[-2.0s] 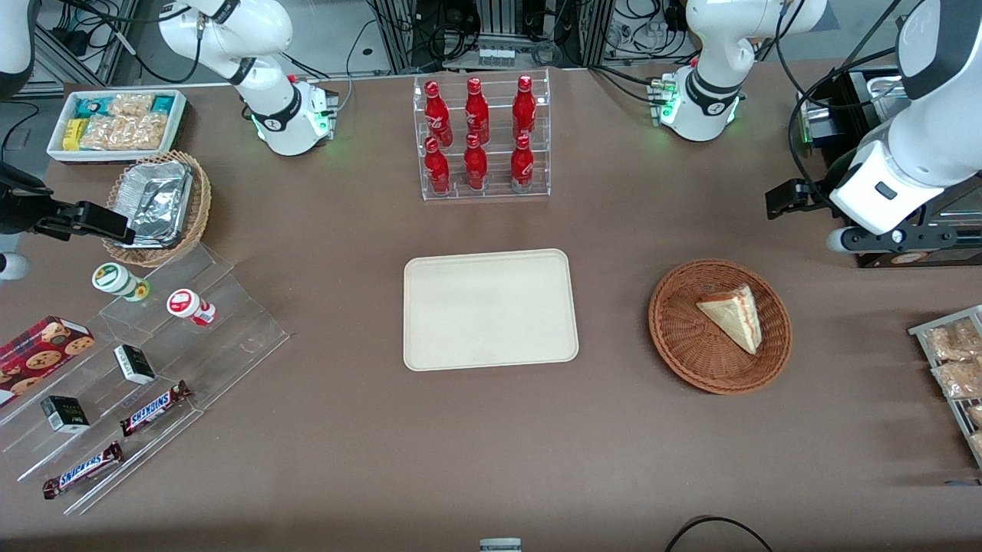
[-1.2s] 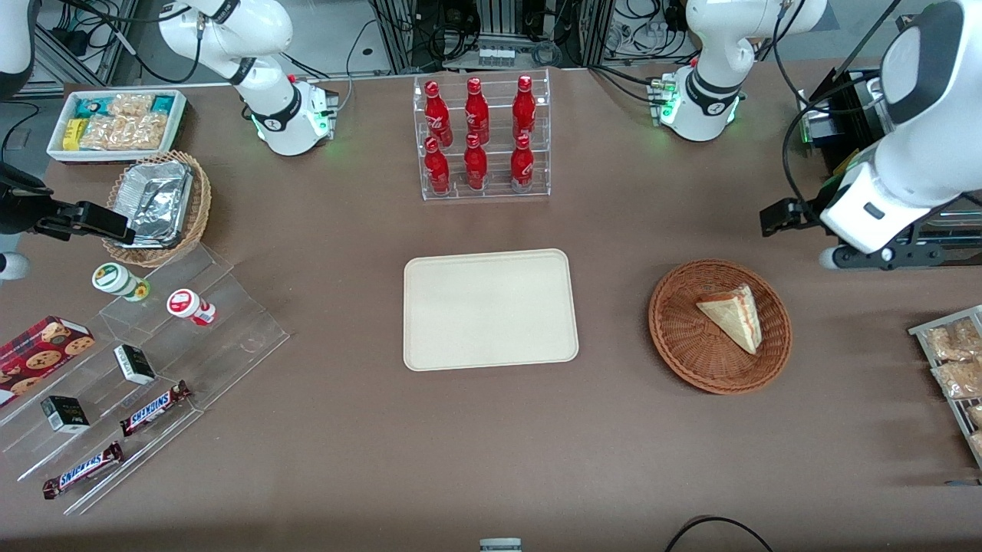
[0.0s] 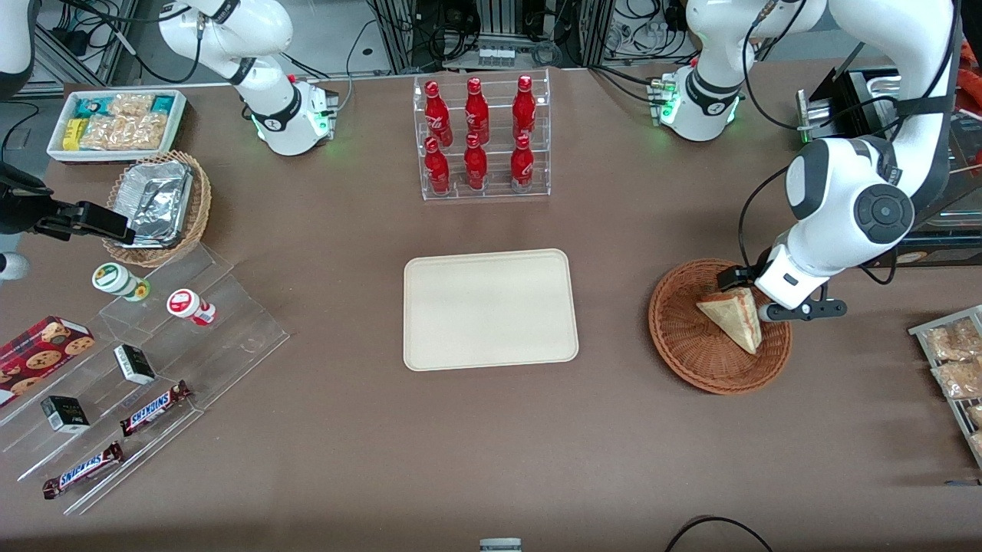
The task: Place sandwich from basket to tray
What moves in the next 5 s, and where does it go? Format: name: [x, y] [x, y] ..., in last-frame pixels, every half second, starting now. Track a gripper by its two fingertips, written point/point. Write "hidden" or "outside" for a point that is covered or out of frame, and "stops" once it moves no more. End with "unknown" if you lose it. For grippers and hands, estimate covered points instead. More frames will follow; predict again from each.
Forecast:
triangular sandwich: [735, 314] [735, 314] [735, 314] [735, 314] [735, 314] [735, 314] [732, 314] [726, 306] [674, 306] [598, 313] [534, 315]
gripper: [724, 288]/[769, 284] [731, 293]/[774, 284] [735, 309]/[766, 283] [733, 310]/[761, 283] [729, 318]/[753, 290] [724, 321]/[747, 292] [726, 310]/[737, 296] [724, 294]/[731, 288] [677, 288]/[683, 285] [593, 288]/[601, 287] [525, 292]/[532, 291]

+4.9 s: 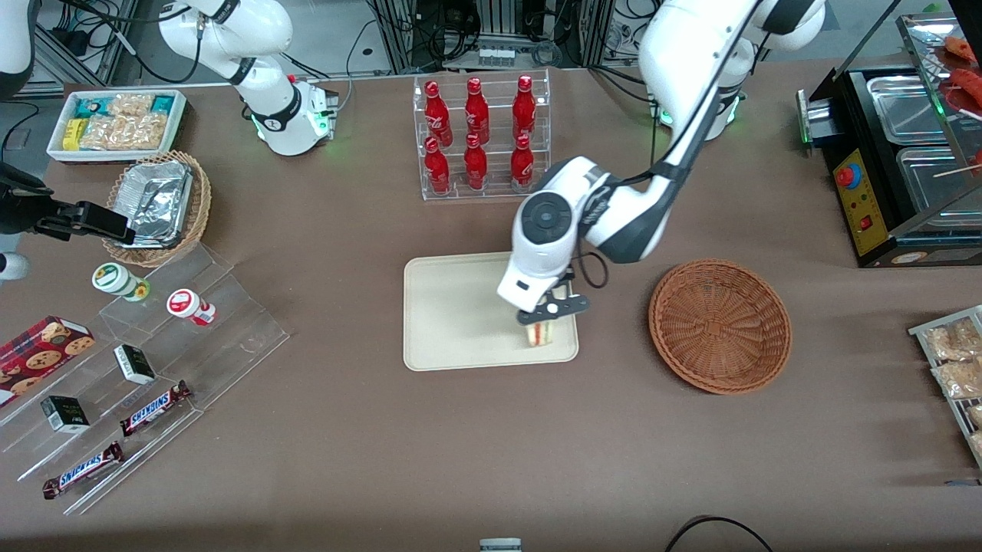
triangular sandwich: [537, 316] [516, 310] [494, 305] stops
gripper: [534, 293]/[541, 292] [491, 284]/[498, 282] [489, 284]/[495, 283] [491, 286]/[497, 284] [485, 291]/[501, 285] [470, 296]/[509, 282] [482, 301]/[523, 286] [535, 309]/[577, 289] [588, 310]/[635, 295] [653, 300]/[704, 290] [723, 266]/[777, 263]

